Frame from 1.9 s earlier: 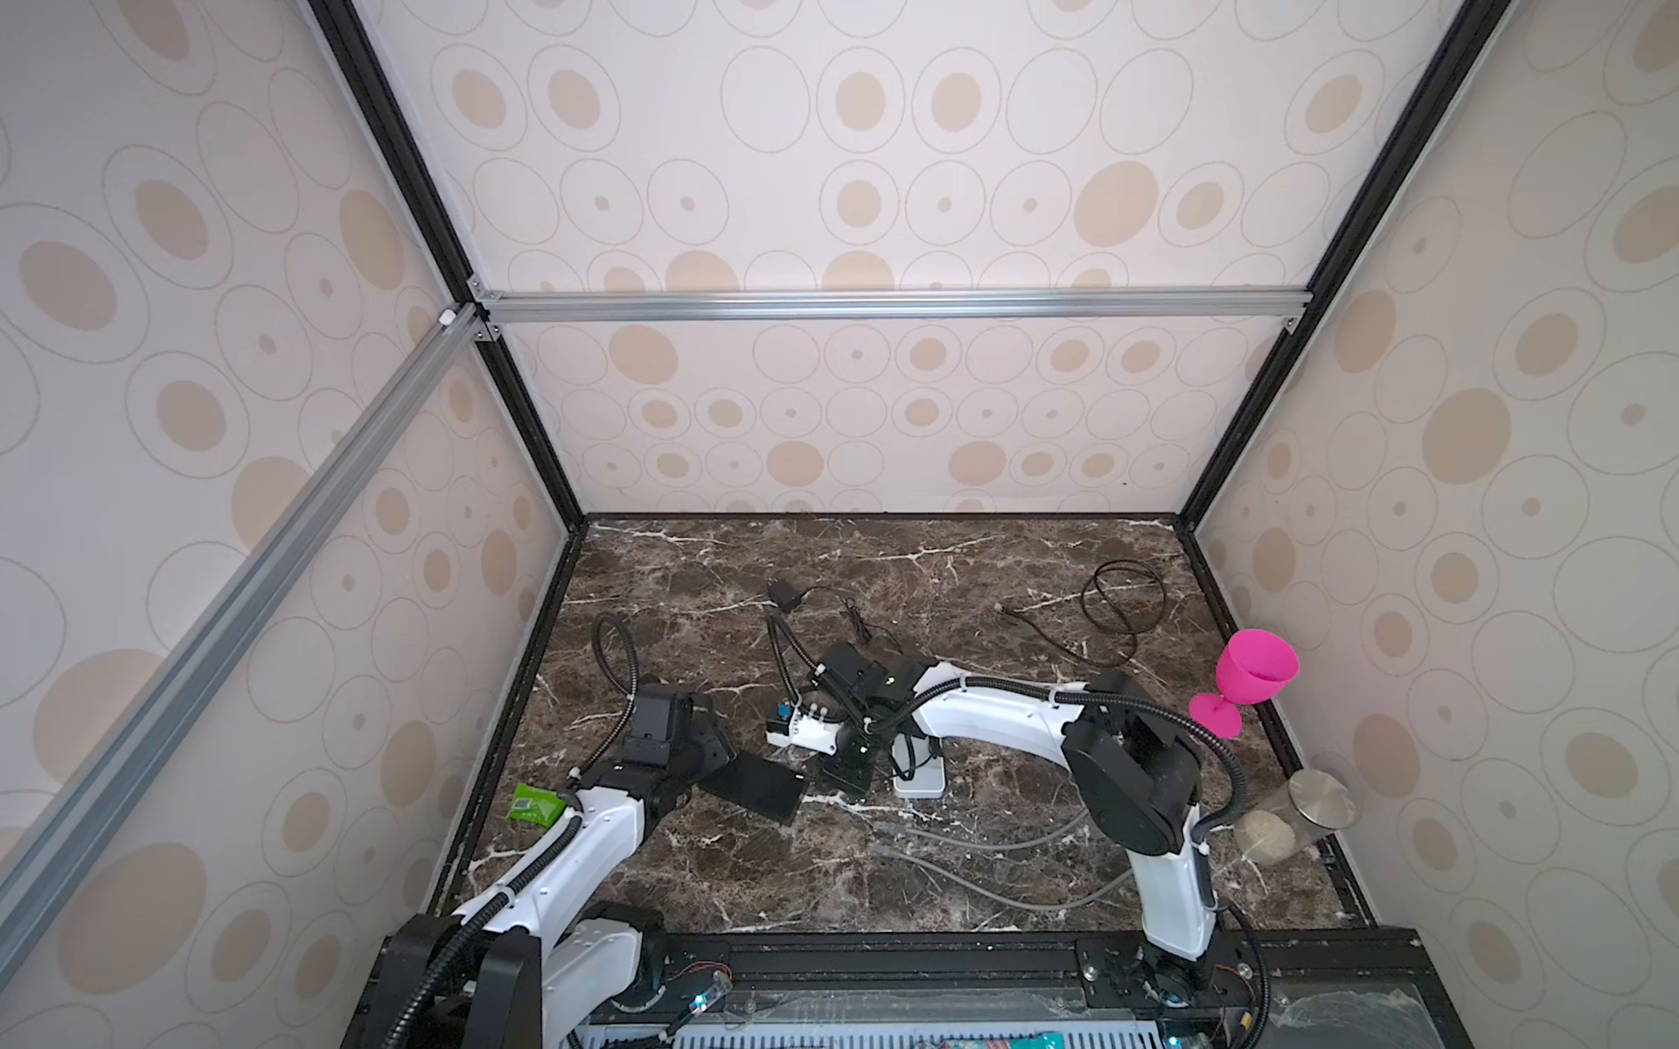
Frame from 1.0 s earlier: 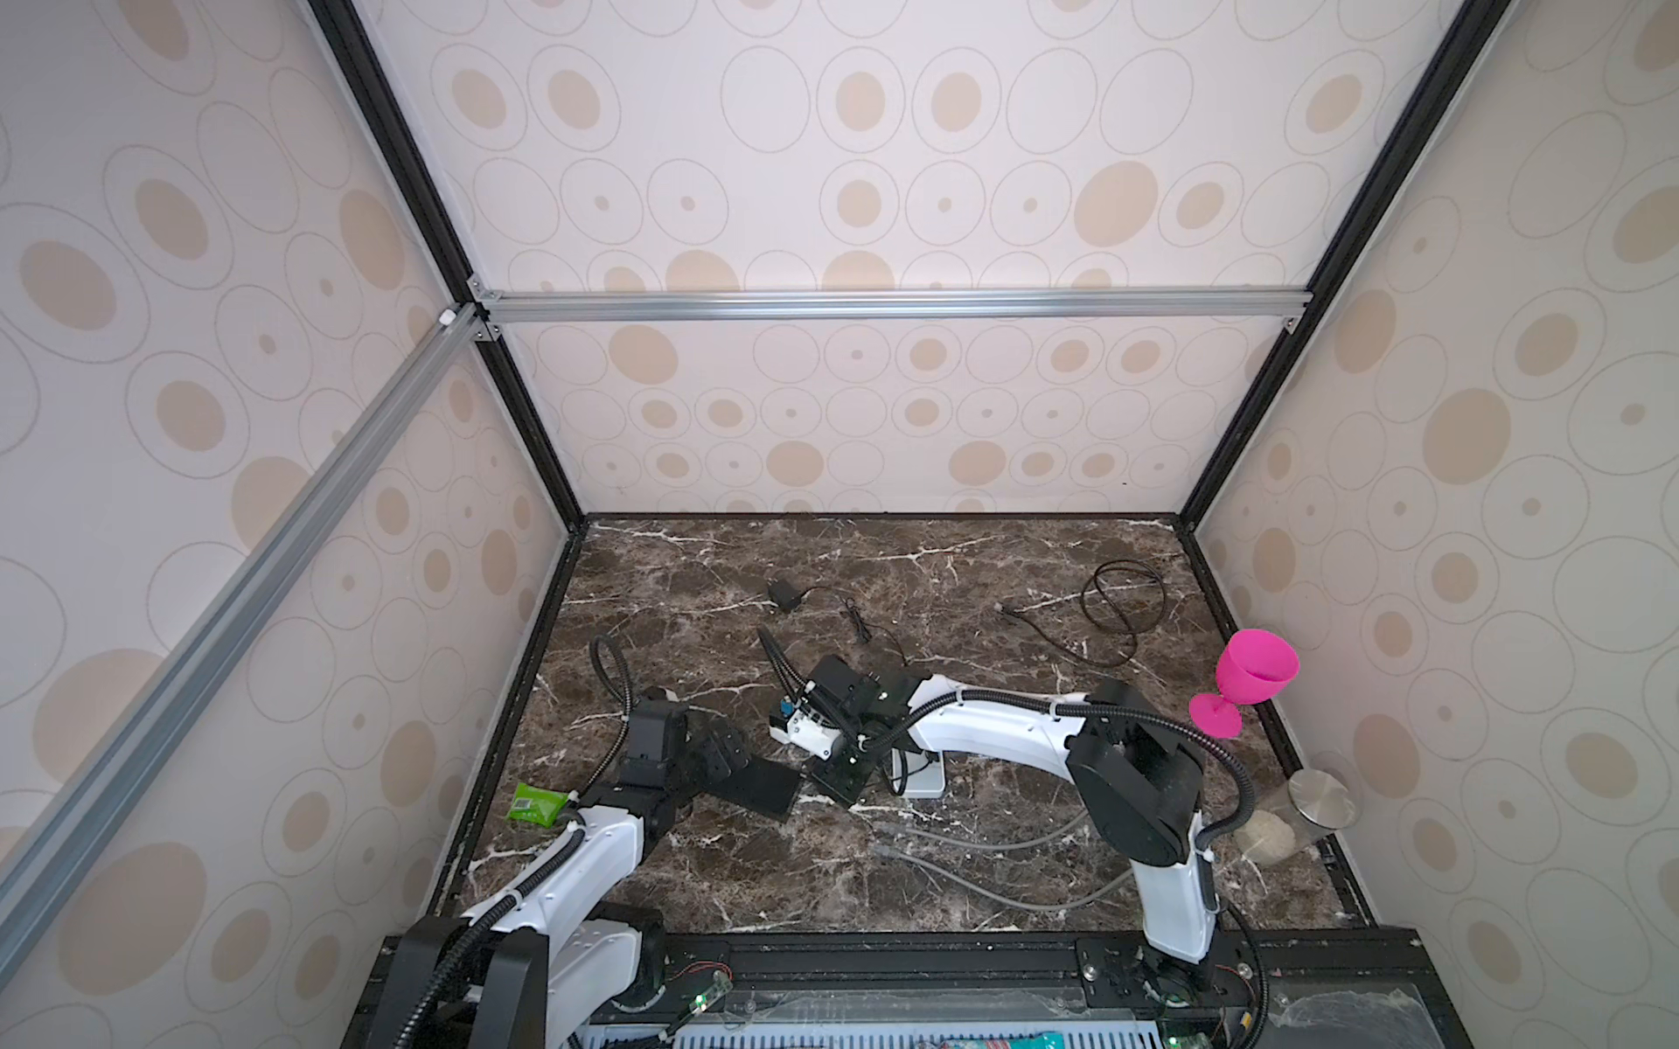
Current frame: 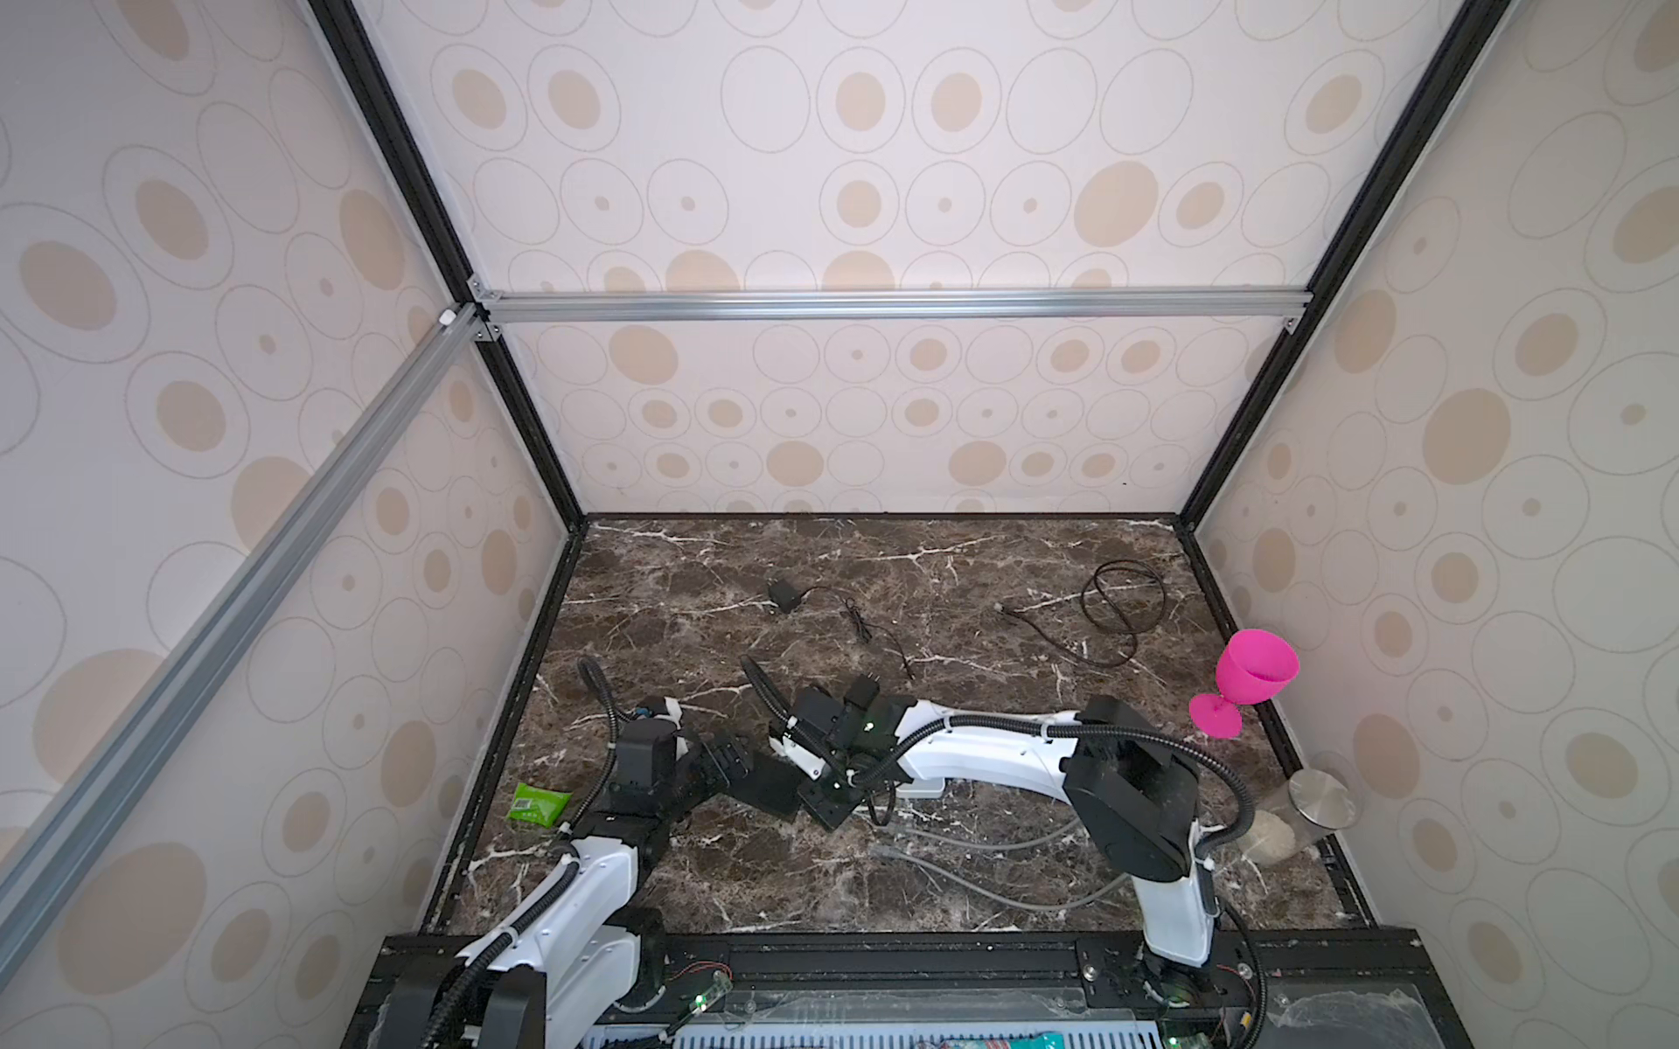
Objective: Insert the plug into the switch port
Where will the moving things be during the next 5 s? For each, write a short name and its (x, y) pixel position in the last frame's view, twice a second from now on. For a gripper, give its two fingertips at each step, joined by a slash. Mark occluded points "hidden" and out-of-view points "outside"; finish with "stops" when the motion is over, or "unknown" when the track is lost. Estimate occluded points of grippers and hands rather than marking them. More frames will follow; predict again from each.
left gripper: (750, 753)/(732, 782) (750, 750)/(732, 779) (750, 750)/(732, 779) (752, 750)/(734, 779) (753, 750)/(735, 779) (753, 750)/(735, 779) (753, 748)/(735, 777) (753, 746)/(735, 774) (753, 743)/(735, 772) (753, 732)/(737, 761) (755, 717)/(739, 744)

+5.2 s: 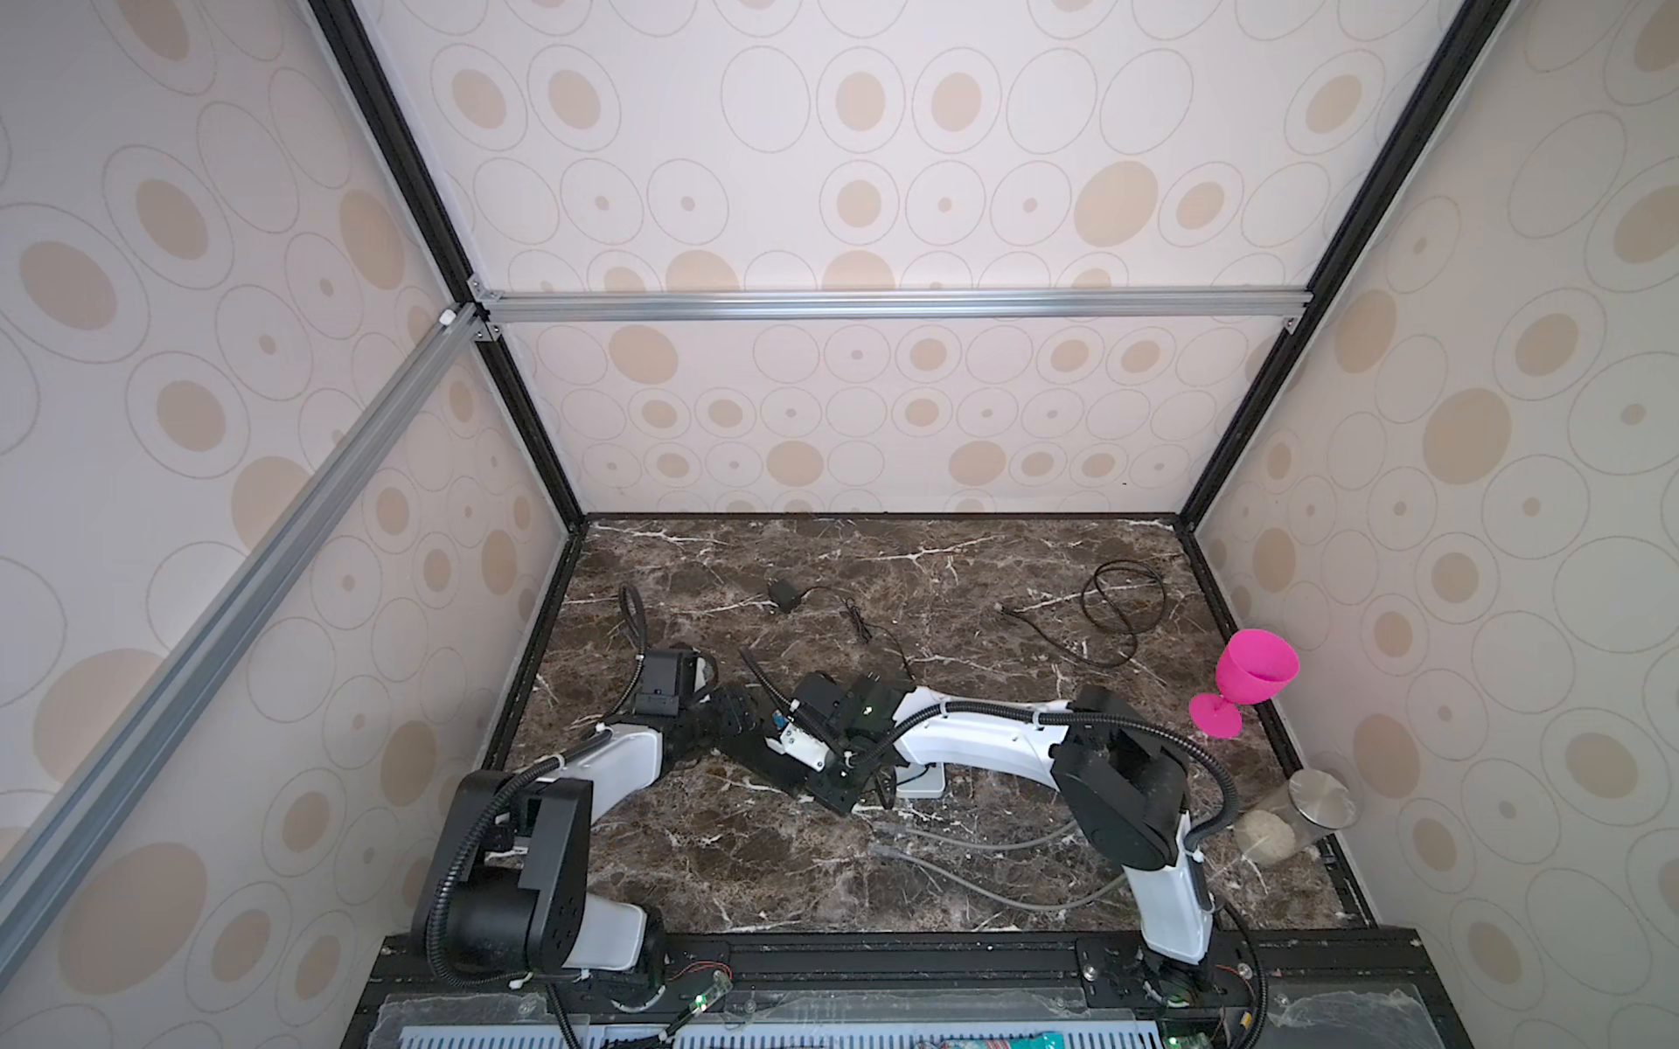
black network switch: (769, 755) (766, 750) (774, 753) (774, 754) (772, 752) (765, 747) (757, 742) (752, 742) (748, 742) (773, 751) (821, 755)
left gripper: (756, 711)/(740, 737) (756, 687)/(745, 716) (769, 698)/(756, 729) (763, 705)/(750, 734) (762, 705)/(749, 734) (756, 704)/(743, 733) (747, 700)/(734, 732) (743, 700)/(730, 732) (740, 700)/(727, 732) (760, 709)/(747, 740) (805, 724)/(795, 753)
right gripper: (813, 797)/(842, 813) (816, 789)/(845, 805) (824, 787)/(853, 802) (824, 784)/(853, 797) (823, 776)/(852, 789) (817, 768)/(846, 780) (807, 760)/(835, 771) (799, 758)/(827, 770) (792, 755)/(819, 768) (819, 771)/(845, 784) (871, 784)/(900, 797)

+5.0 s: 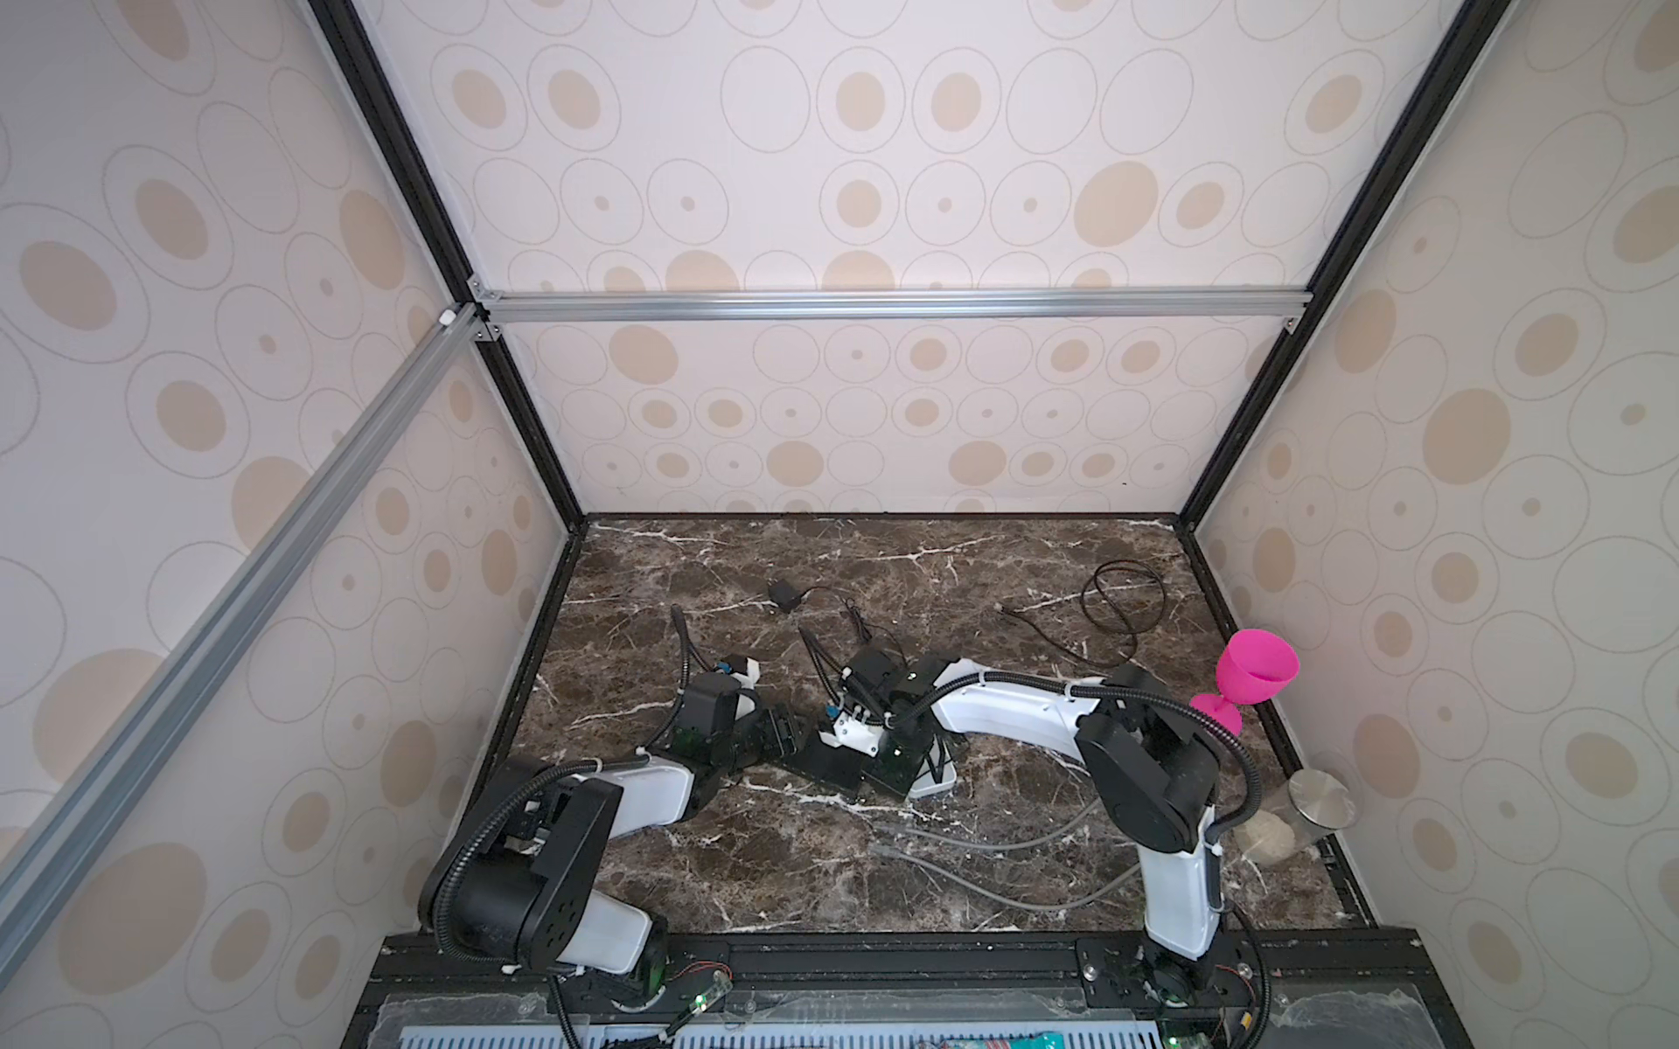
black network switch: (821, 755) (829, 751) (832, 746) (832, 742) (832, 744) (834, 745) (836, 748) (839, 763) (844, 785) stops
left gripper: (805, 724)/(795, 753) (809, 718)/(799, 749) (809, 716)/(800, 747) (805, 718)/(797, 749) (805, 716)/(797, 748) (805, 720)/(798, 752) (805, 723)/(798, 754) (816, 715)/(809, 746) (833, 701)/(828, 730) (839, 700)/(832, 726) (875, 677)/(857, 695)
right gripper: (871, 784)/(900, 797) (865, 772)/(892, 785) (865, 764)/(891, 777) (866, 761)/(892, 774) (853, 761)/(879, 774) (854, 761)/(880, 774) (864, 761)/(888, 775) (881, 747)/(905, 767) (901, 723)/(927, 751) (922, 740)/(942, 775) (968, 757)/(982, 798)

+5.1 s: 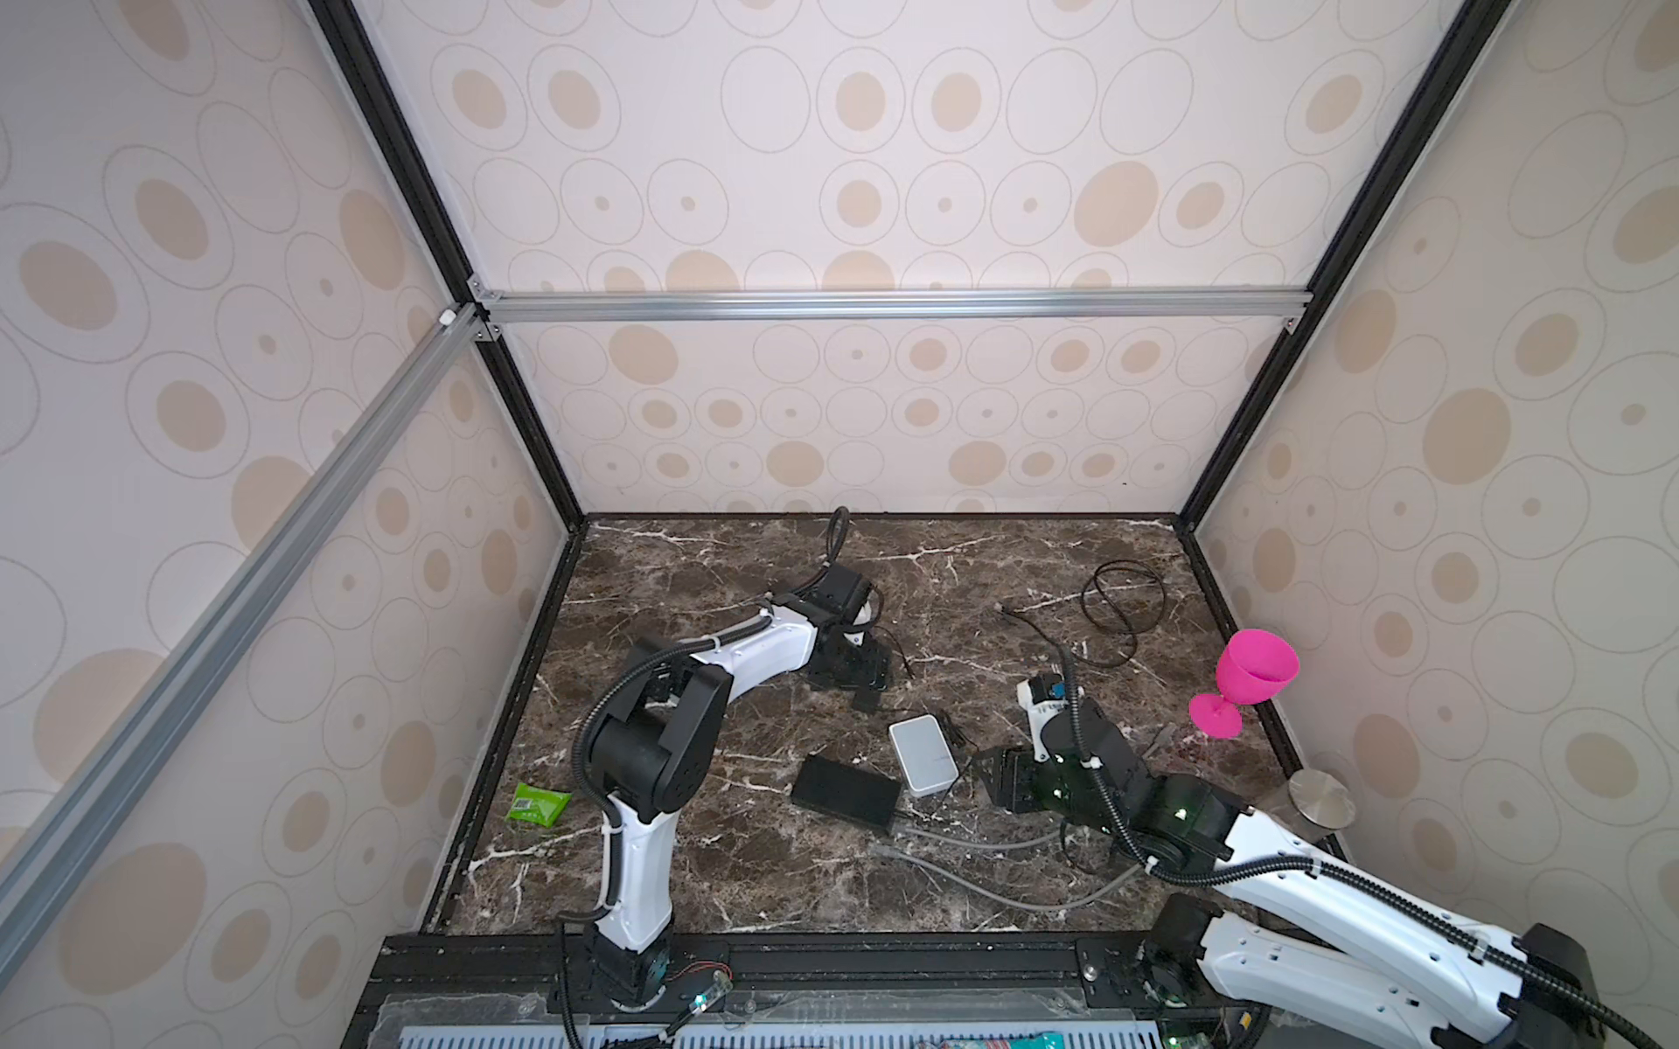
black network switch: (845, 789) (845, 789) (845, 789) (845, 789) (845, 789) (845, 789) (845, 789) (795, 737) stops
black power adapter: (866, 692) (863, 692) (860, 692) (860, 692) (854, 694) (850, 695) (839, 658) (742, 593) (741, 616) (740, 639) (740, 649)
left gripper: (884, 671)/(863, 687) (881, 663)/(860, 678) (861, 637)/(844, 655) (874, 653)/(855, 671) (870, 676)/(845, 684) (868, 690)/(839, 692) (858, 648)/(829, 653) (690, 619)/(672, 643) (707, 634)/(680, 675) (725, 650)/(689, 708) (777, 690)/(737, 736)
right gripper: (979, 761)/(992, 802) (980, 758)/(989, 801) (977, 756)/(983, 801) (947, 758)/(952, 800) stops

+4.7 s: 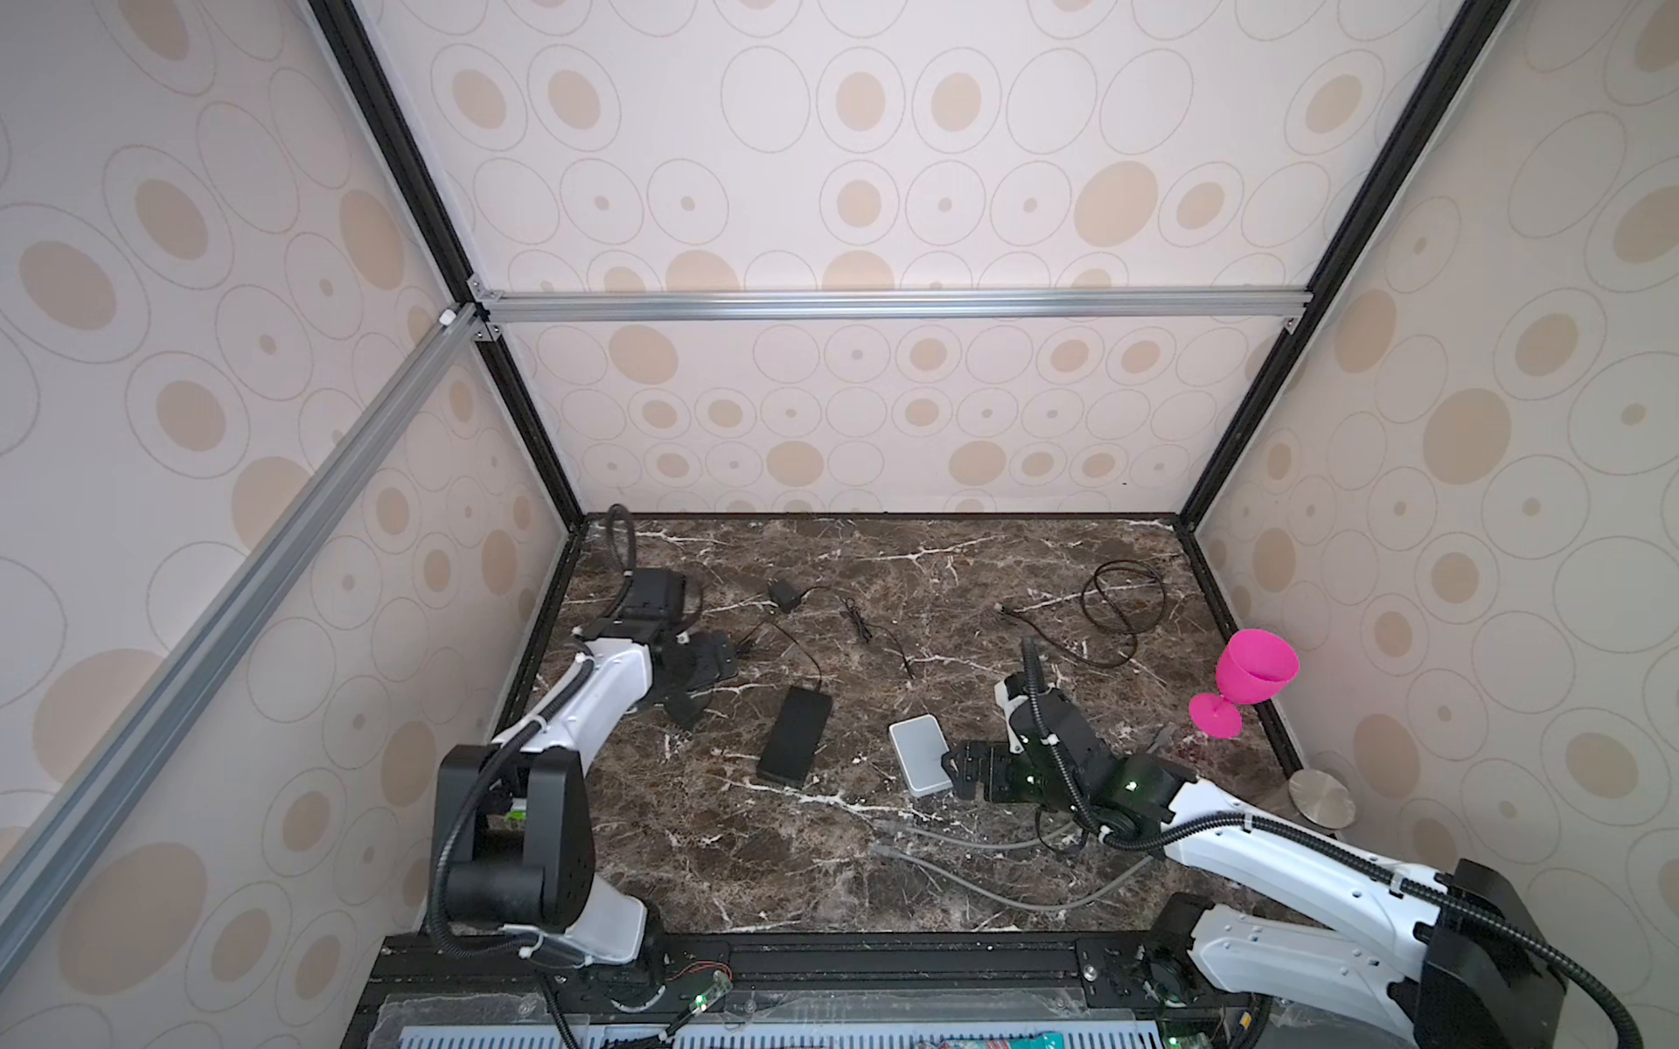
left gripper: (732, 656)/(693, 721) (807, 713)/(766, 746) (849, 751)/(806, 762) (839, 759)/(795, 767) (835, 772)/(790, 780) (847, 763)/(800, 775) (831, 754)/(811, 788) (780, 757)/(773, 792) (769, 735)/(761, 784) (773, 729)/(765, 782) (783, 730)/(774, 782)
right gripper: (942, 755)/(950, 795) (940, 760)/(951, 800) (940, 764)/(953, 803) (941, 768)/(955, 805) (933, 775)/(948, 812) (914, 806)/(934, 830) (904, 840)/(927, 865) (884, 843)/(909, 867) (870, 854)/(899, 876) stops

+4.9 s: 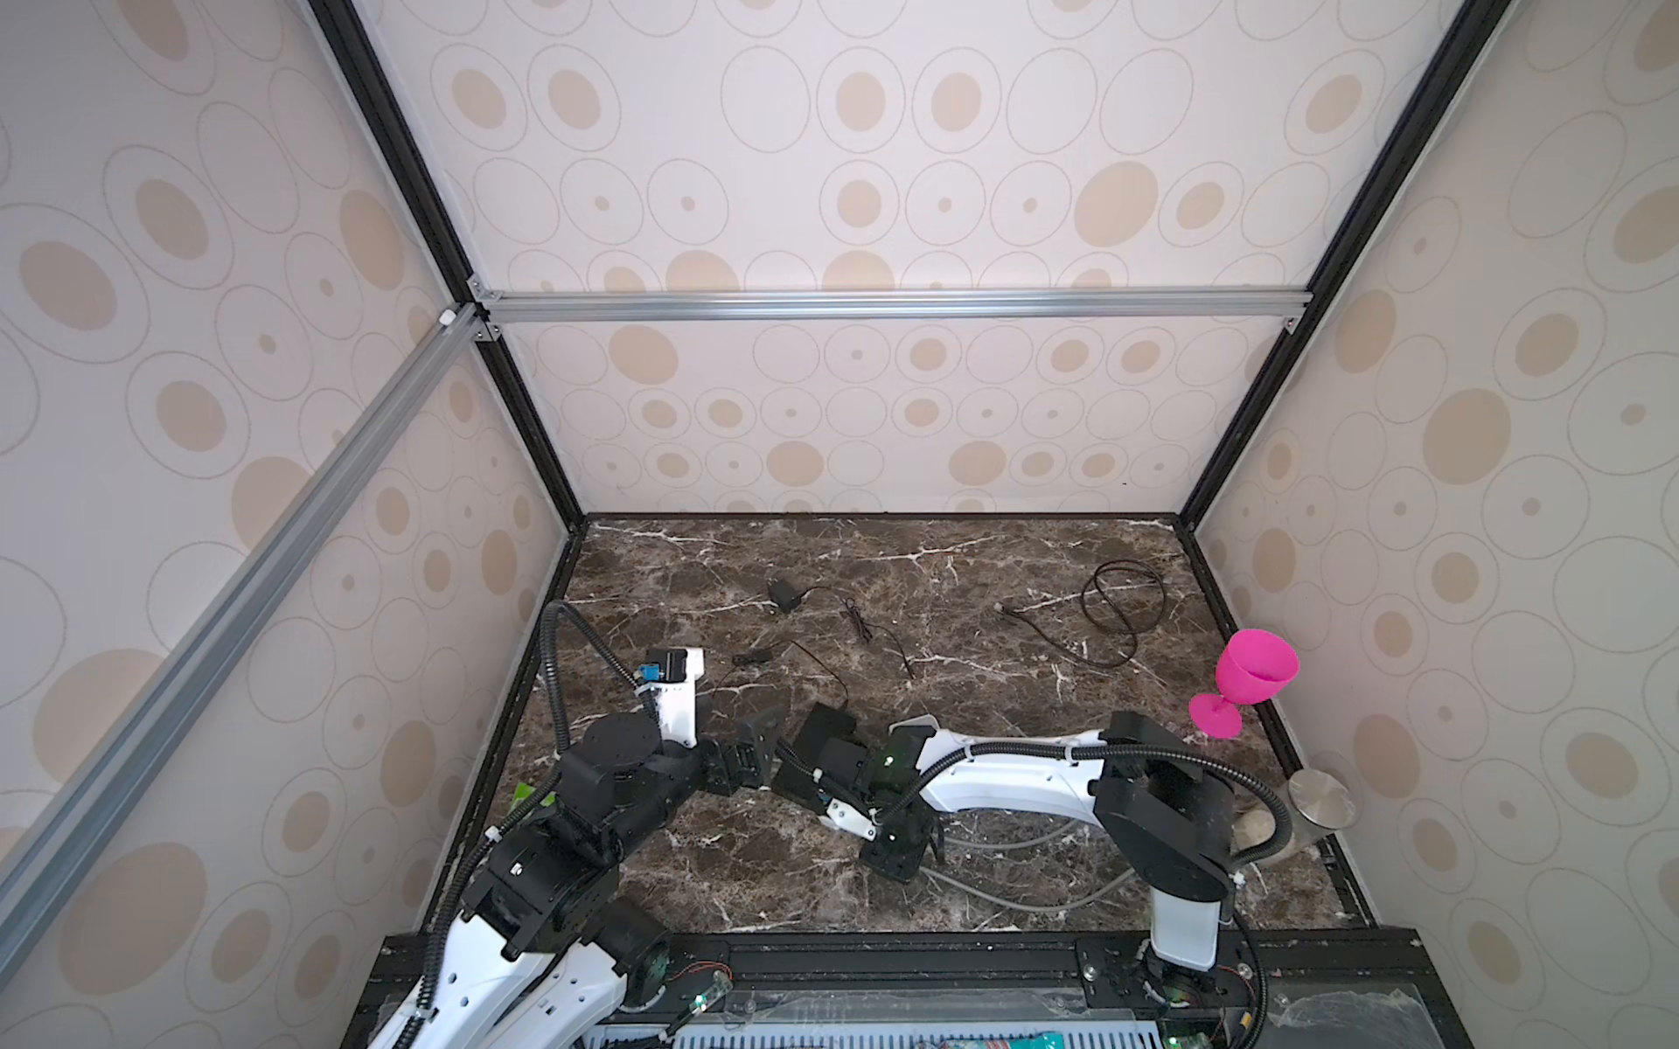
left gripper: (779, 729)/(771, 782) (798, 732)/(787, 784) (850, 766)/(805, 821) (854, 793)/(807, 838) (857, 820)/(809, 855) (861, 841)/(811, 868) (863, 838)/(811, 868) stops
right gripper: (868, 858)/(897, 879) (895, 852)/(923, 873) (1000, 823)/(1031, 847) (969, 823)/(1002, 844) (938, 822)/(973, 841) (912, 821)/(948, 840) (906, 824)/(943, 842) (900, 826)/(937, 844) (901, 821)/(933, 842) (907, 796)/(918, 831) (906, 792)/(900, 828)

